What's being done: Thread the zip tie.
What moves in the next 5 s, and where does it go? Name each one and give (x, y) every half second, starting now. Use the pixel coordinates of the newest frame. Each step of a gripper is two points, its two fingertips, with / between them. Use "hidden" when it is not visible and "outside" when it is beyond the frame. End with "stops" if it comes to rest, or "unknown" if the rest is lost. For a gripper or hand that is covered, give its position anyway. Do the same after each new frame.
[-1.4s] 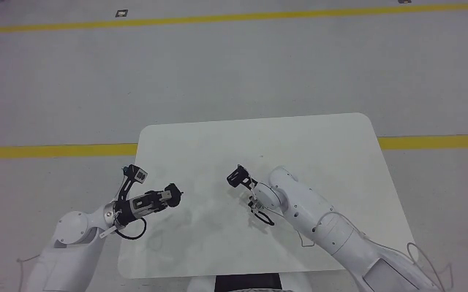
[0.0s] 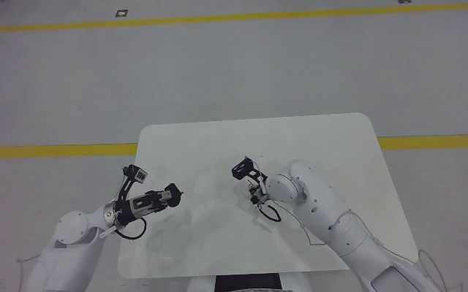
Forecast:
black zip tie: (255, 193) (249, 196) (238, 187) (235, 186) (219, 172) (204, 161) (197, 160) (197, 157) (198, 152) (187, 152) (186, 151)
black zip tie: (178, 193) (178, 193) (178, 193) (178, 193) (165, 189) (153, 185) (147, 184) (140, 181) (136, 180) (152, 179) (152, 175)
robot's left gripper: (178, 190)/(178, 190) (178, 190)/(178, 190) (178, 190)/(178, 190) (178, 190)/(178, 190) (171, 186)/(171, 186) (151, 181)/(150, 181) (146, 180)/(145, 180) (138, 175)/(137, 175) (135, 176)/(134, 176) (151, 175)/(151, 175) (151, 171)/(151, 171)
robot's right gripper: (250, 198)/(250, 198) (247, 198)/(247, 198) (234, 189)/(235, 189) (232, 188)/(232, 188) (222, 170)/(222, 170) (200, 163)/(200, 163) (194, 161)/(194, 161) (193, 159)/(193, 159) (196, 153)/(196, 153) (184, 153)/(184, 153) (184, 153)/(184, 153)

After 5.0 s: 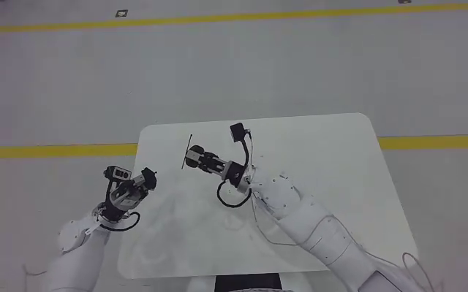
black zip tie: (186, 151) (186, 146) (186, 143) (186, 143) (187, 143) (187, 142) (188, 141) (186, 139) (186, 137) stops
black zip tie: (152, 175) (154, 173) (156, 171) (157, 171) (158, 169) (162, 164) (165, 160) (167, 156) (170, 153) stops
robot's left gripper: (151, 171)/(151, 171) (153, 168)/(152, 168) (154, 168)/(154, 168) (154, 168)/(154, 168) (157, 165)/(157, 164) (164, 161)/(164, 161) (165, 158)/(165, 158) (165, 152)/(165, 152) (168, 149)/(168, 149) stops
robot's right gripper: (184, 153)/(184, 153) (183, 144)/(184, 144) (183, 145)/(183, 145) (183, 145)/(183, 145) (183, 145)/(183, 145) (183, 145)/(183, 145) (187, 142)/(187, 142) (183, 141)/(183, 141) (183, 139)/(183, 139) stops

